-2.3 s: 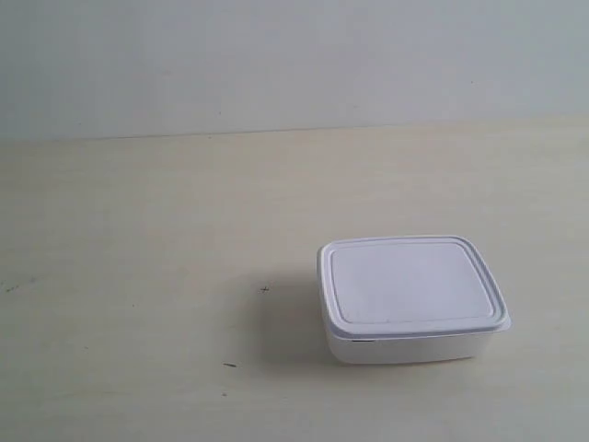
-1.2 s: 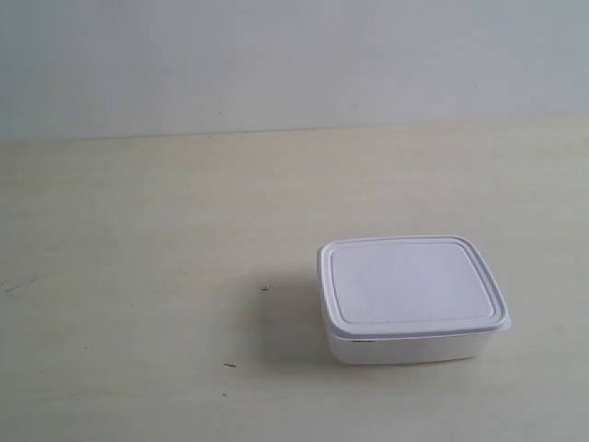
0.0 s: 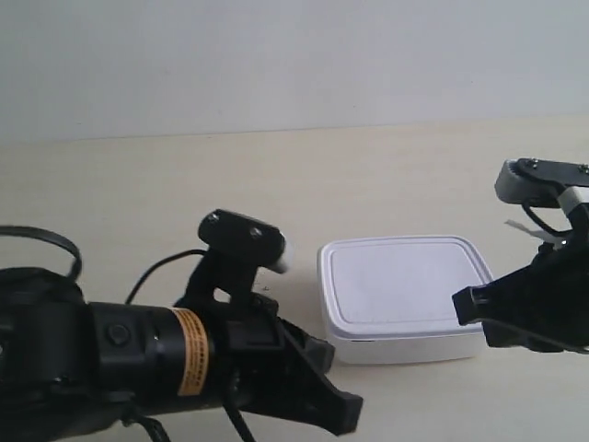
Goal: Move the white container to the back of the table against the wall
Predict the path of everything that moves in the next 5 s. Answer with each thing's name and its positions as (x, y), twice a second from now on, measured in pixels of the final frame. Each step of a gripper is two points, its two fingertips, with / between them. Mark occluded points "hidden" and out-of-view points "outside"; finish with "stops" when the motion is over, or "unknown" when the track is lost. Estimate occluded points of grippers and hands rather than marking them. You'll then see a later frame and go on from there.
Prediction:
white lidded plastic container: (411, 298) (411, 298) (411, 298) (411, 298) (409, 289) (400, 266) (388, 235) (375, 203) (363, 178) (352, 158) (345, 146)
robot's left gripper: (331, 358)/(332, 359) (374, 366)/(375, 367) (393, 385)/(395, 385) (371, 378)/(373, 378) (366, 354)/(368, 354) (374, 332)/(375, 332) (349, 294)/(351, 295) (334, 249)/(335, 249) (333, 218)/(334, 218) (325, 199)/(326, 199) (320, 182)/(321, 182)
robot's right gripper: (487, 334)/(488, 334) (491, 364)/(492, 364) (480, 385)/(481, 385) (465, 361)/(466, 361) (460, 347)/(461, 347) (441, 319)/(442, 319) (407, 282)/(408, 282) (391, 234)/(392, 234) (379, 214)/(379, 214) (362, 188)/(363, 188) (361, 176)/(362, 176)

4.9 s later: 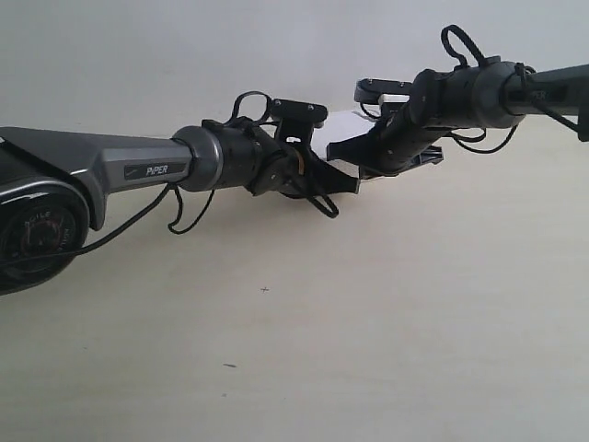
white lidded plastic container: (346, 147) (340, 142) (334, 138) (329, 136) (325, 134) stops
robot's left gripper: (321, 184)/(322, 184) (311, 186)/(311, 186) (315, 180)/(315, 181) (310, 180)/(311, 181) (294, 189)/(295, 189) (291, 191)/(292, 191) (290, 191)/(291, 192) (286, 190)/(287, 191) (271, 132)/(272, 132) (137, 140)/(138, 141) outside
robot's right gripper: (361, 176)/(362, 176) (352, 176)/(353, 176) (350, 166)/(350, 166) (349, 159)/(350, 159) (347, 175)/(347, 175) (324, 154)/(324, 154) (323, 155)/(324, 155) (326, 159)/(327, 159) (371, 148)/(372, 148) (554, 91)/(555, 91) outside

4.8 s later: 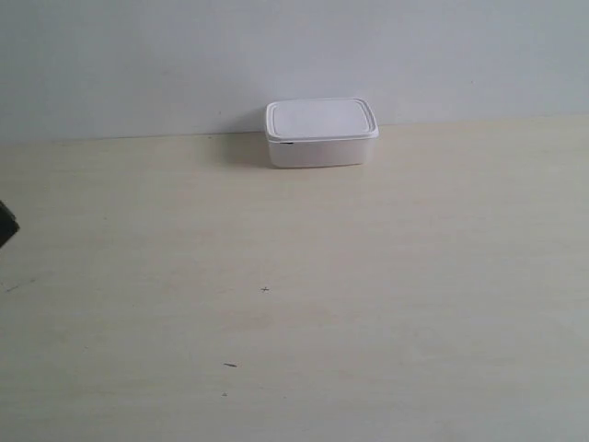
robot's left gripper: (10, 206)/(11, 208) outside outside outside outside outside outside outside outside stops

